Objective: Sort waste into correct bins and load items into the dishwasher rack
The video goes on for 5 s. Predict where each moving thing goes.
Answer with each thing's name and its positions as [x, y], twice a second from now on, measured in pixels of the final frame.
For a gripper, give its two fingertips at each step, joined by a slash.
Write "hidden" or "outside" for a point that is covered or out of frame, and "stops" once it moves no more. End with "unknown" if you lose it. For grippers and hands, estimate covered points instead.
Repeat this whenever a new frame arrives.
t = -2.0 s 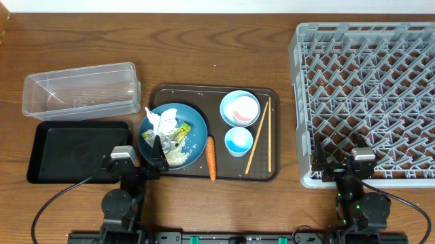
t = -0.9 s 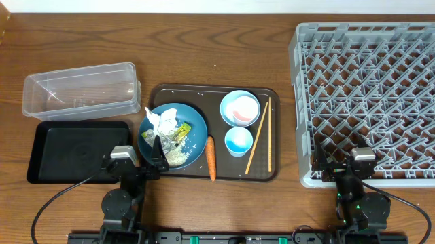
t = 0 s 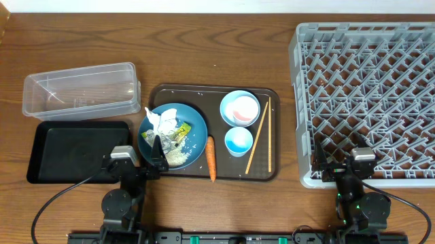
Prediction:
crumpled white napkin: [162, 121] [162, 121] [162, 121] [162, 121] [162, 121] [162, 121] [162, 121] [163, 113] [164, 102] hidden hidden
robot's left gripper: [123, 140]/[157, 138] [123, 140]/[157, 138] [124, 145]/[157, 142] [119, 135]/[156, 131] [130, 128]/[165, 124] [144, 123]/[174, 119] [154, 127]/[177, 123] [166, 125]/[167, 125] [148, 94]/[148, 94] [101, 81]/[112, 77] [121, 115]/[137, 109]
robot's right gripper: [318, 139]/[356, 137] [318, 139]/[356, 137] [319, 139]/[355, 139] [324, 136]/[362, 139] [321, 131]/[359, 135] [321, 133]/[358, 137] stops

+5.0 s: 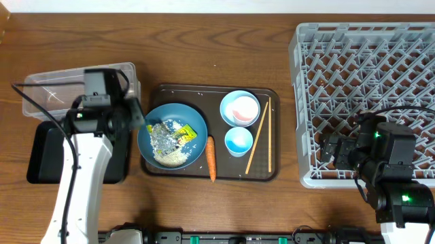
yellow and silver foil wrapper: [170, 137] [171, 136] [176, 132] [142, 101] [111, 81] [103, 94] stops
light blue cup: [239, 142] [239, 142] [239, 142] [239, 142] [239, 142] [239, 142] [238, 142] [236, 143] [236, 144] [248, 128] [258, 127]
robot's left gripper: [123, 119]/[140, 113] [146, 143]/[163, 137] [158, 130]/[160, 129] [133, 99]/[134, 98] [82, 79]/[90, 74] [114, 91]/[127, 83] [194, 124]/[209, 123] [221, 139]/[236, 140] [224, 150]/[225, 150] [242, 123]/[242, 123] [250, 130]/[251, 130]
robot's right gripper: [322, 135]/[359, 140] [322, 135]/[359, 140] [322, 136]/[359, 140] [322, 136]/[359, 140] [322, 136]/[359, 140] [322, 136]/[360, 140] [322, 136]/[360, 141] [322, 137]/[359, 141] [322, 138]/[359, 142] [291, 138]/[321, 125] [274, 151]/[285, 119]

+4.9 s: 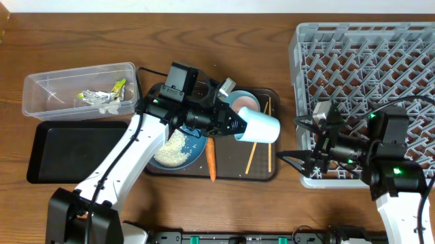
light blue cup: [258, 127] [259, 128] [259, 129] [268, 122] [283, 110] hidden hidden [423, 142] [419, 143] stops
robot's left gripper: [249, 129]/[250, 129] [252, 132]/[252, 132] [252, 133]/[253, 133] [251, 133]/[254, 131] [205, 121]/[213, 117] [163, 120]/[173, 116] [161, 120]/[172, 117] [161, 120]/[172, 117] [161, 120]/[173, 116] [180, 104]/[192, 103] [221, 102]/[234, 103]
robot's right gripper: [275, 150]/[289, 121] [268, 150]/[274, 117] [259, 148]/[261, 120] [259, 140]/[263, 121] [286, 119]/[298, 112] [373, 116]/[394, 122] outside [428, 133]/outside [413, 111]/outside [358, 106]/[389, 121] [340, 113]/[374, 122]

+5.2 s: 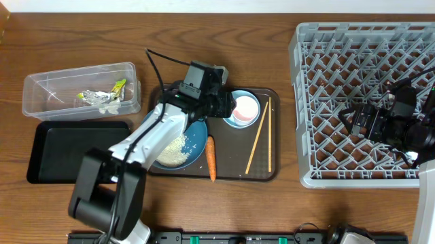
pink cup: [244, 110] [240, 112] [237, 105] [245, 98] [256, 107] [259, 110] [291, 99] [374, 91] [430, 107] [434, 120] [430, 125]
robot's left gripper: [223, 104]/[236, 105] [231, 110]/[233, 110] [227, 109]/[228, 109] [233, 100]/[233, 100] [240, 109]/[240, 109] [245, 113]/[245, 113] [240, 112]/[243, 110] [209, 123]/[214, 122] [203, 121]/[208, 120] stops
robot's right gripper: [340, 114]/[374, 123] [341, 114]/[374, 123] [341, 114]/[375, 123] [308, 119]/[332, 107] [266, 132]/[273, 101] [258, 121]/[261, 105] [273, 111]/[282, 101] [389, 82]/[407, 88] outside outside outside

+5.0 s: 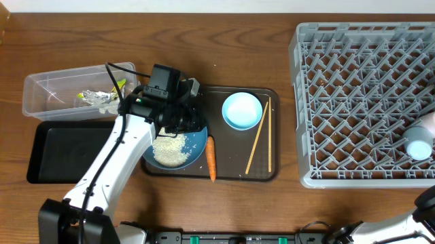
light blue bowl: [242, 111] [242, 111] [242, 111] [242, 111] [241, 111] [239, 108] [245, 106] [245, 106] [245, 106] [251, 99] hidden
robot's left gripper: [203, 122]/[208, 122] [197, 125]/[204, 125] [180, 131]/[189, 130] [124, 137]/[140, 130] stops
robot's right gripper: outside [376, 84]/[397, 100] [287, 91]/[313, 86] [252, 87]/[277, 81] [252, 105]/[264, 103] [260, 104]/[260, 104] [307, 56]/[307, 56] [262, 79]/[280, 75] [257, 105]/[265, 103] [267, 102]/[267, 102] [338, 47]/[338, 47]

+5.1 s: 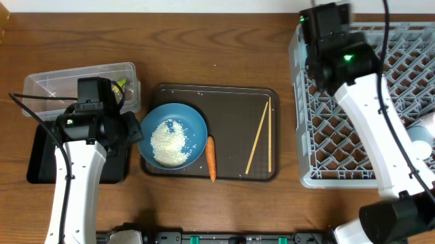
light blue bowl: hidden hidden [431, 60] [425, 60] [423, 59] [421, 59] [413, 60] [397, 69] hidden hidden [387, 76]
robot's right gripper: [360, 45]/[360, 45] outside outside outside outside outside outside [383, 68]/[406, 61] [364, 68]/[393, 64] [281, 85]/[307, 82] [240, 138]/[260, 137]

